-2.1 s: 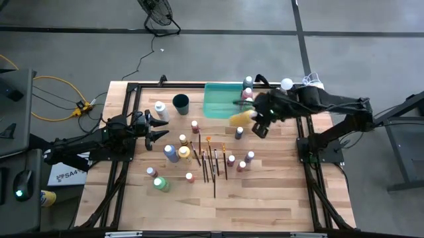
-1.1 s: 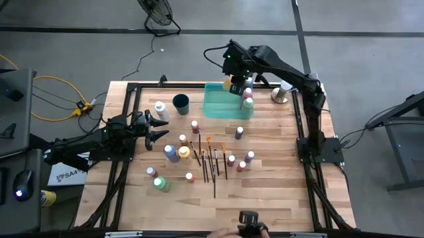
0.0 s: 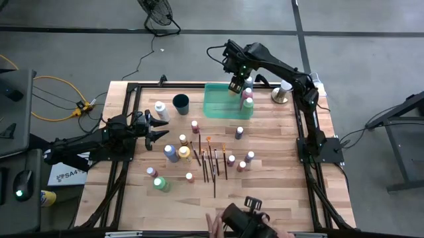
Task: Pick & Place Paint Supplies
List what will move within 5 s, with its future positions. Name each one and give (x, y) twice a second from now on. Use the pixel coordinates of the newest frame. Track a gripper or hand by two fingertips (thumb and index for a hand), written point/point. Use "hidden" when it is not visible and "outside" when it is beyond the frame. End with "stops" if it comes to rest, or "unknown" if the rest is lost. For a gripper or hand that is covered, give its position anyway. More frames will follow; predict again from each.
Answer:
human hand: (220, 213)/(207, 214) (220, 209)/(209, 210) (222, 208)/(210, 209) (224, 207)/(211, 209) (229, 221)/(215, 223) outside outside outside outside outside outside
robot's right gripper: (237, 83)/(239, 79) (238, 84)/(239, 80) (240, 84)/(241, 80) (239, 83)/(242, 77) (246, 85)/(250, 78) (238, 106)/(241, 99) (243, 131)/(247, 123) (230, 143)/(232, 135) (232, 141)/(234, 133) (242, 133)/(245, 125) (242, 132)/(245, 124)

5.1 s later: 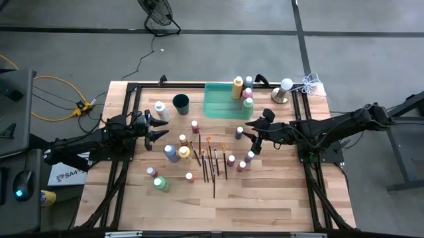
robot's left gripper: (168, 124)/(169, 131) (165, 116)/(166, 124) (154, 105)/(158, 111) (153, 104)/(159, 110) (149, 101)/(159, 109) (150, 106)/(159, 114) (152, 110)/(161, 118) (153, 112)/(162, 120) (156, 111)/(165, 119) (158, 111)/(167, 119) (159, 110)/(168, 116)

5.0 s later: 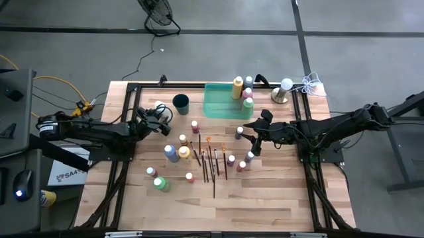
large white paint bottle: (162, 111) (161, 110) (162, 106) (163, 101) (174, 98) (193, 97) (201, 101) stops
robot's left gripper: (159, 110)/(168, 116) (159, 110)/(165, 114) (161, 107)/(167, 112) (163, 103)/(168, 109) (170, 96)/(175, 102) (193, 98)/(197, 105) (201, 101)/(204, 108) stops
robot's right gripper: (240, 134)/(243, 126) (240, 134)/(243, 126) (240, 134)/(243, 126) (237, 131)/(239, 123) (237, 116)/(240, 107) (221, 109)/(222, 100) (208, 101)/(210, 91) (201, 99)/(202, 90) (198, 101)/(199, 92) (199, 99)/(200, 93) (206, 93)/(207, 88)

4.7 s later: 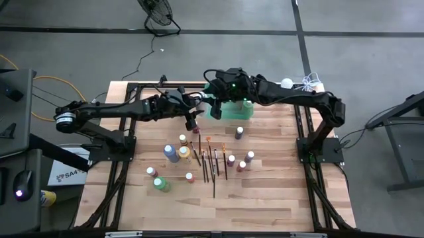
large white paint bottle: (201, 102) (204, 100) (204, 100) (209, 98) (218, 96) (226, 95) (232, 96) (236, 96) stops
robot's left gripper: (200, 101)/(203, 109) (201, 100)/(203, 108) (201, 101)/(204, 109) (196, 94)/(203, 109) (183, 94)/(192, 107) stops
robot's right gripper: (201, 97)/(202, 92) (206, 94)/(207, 89) (204, 94)/(206, 89) (208, 92)/(210, 87) (217, 91)/(220, 87) (225, 89)/(229, 86) (231, 87)/(235, 85) (235, 87)/(239, 85) (236, 87)/(241, 85) (232, 88)/(241, 84) (232, 83)/(240, 79)

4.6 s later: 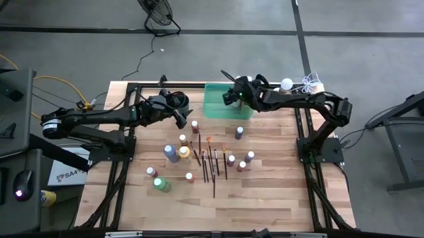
robot's left gripper: (183, 96)/(192, 109) (183, 97)/(191, 110) (171, 102)/(179, 115) (165, 119)/(170, 132) (165, 124)/(171, 134) (161, 118)/(166, 129) (166, 136)/(168, 150) (158, 158)/(157, 175) (151, 172)/(151, 189) (153, 181)/(153, 198) (156, 182)/(157, 199)
robot's right gripper: (230, 87)/(238, 84) (233, 84)/(242, 80) (248, 102)/(256, 95) (249, 116)/(257, 108) (249, 118)/(257, 110) (249, 119)/(257, 111) (253, 119)/(261, 111) stops

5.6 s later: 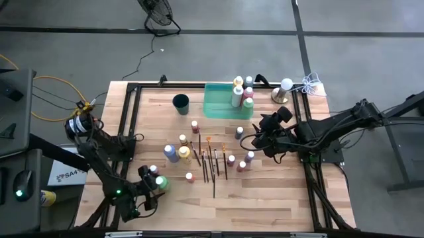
large green paint bottle: (162, 183) (170, 181) (170, 181) (170, 179) (172, 175) (178, 164) (193, 146) (198, 128) (203, 129) stops
robot's left gripper: (162, 177)/(165, 193) (167, 177)/(171, 193) (170, 174)/(174, 190) (172, 175)/(174, 184) (172, 174)/(173, 182) (180, 162)/(181, 170) (195, 142)/(196, 150) (201, 124)/(202, 131) (204, 126)/(205, 133) stops
robot's right gripper: (253, 123)/(261, 114) (253, 123)/(261, 114) (253, 123)/(261, 115) (253, 123)/(261, 115) (248, 127)/(255, 118) (233, 138)/(237, 126) (229, 133)/(231, 120) (224, 125)/(224, 112) (209, 127)/(209, 115) (203, 132)/(202, 120) (201, 129)/(200, 119)

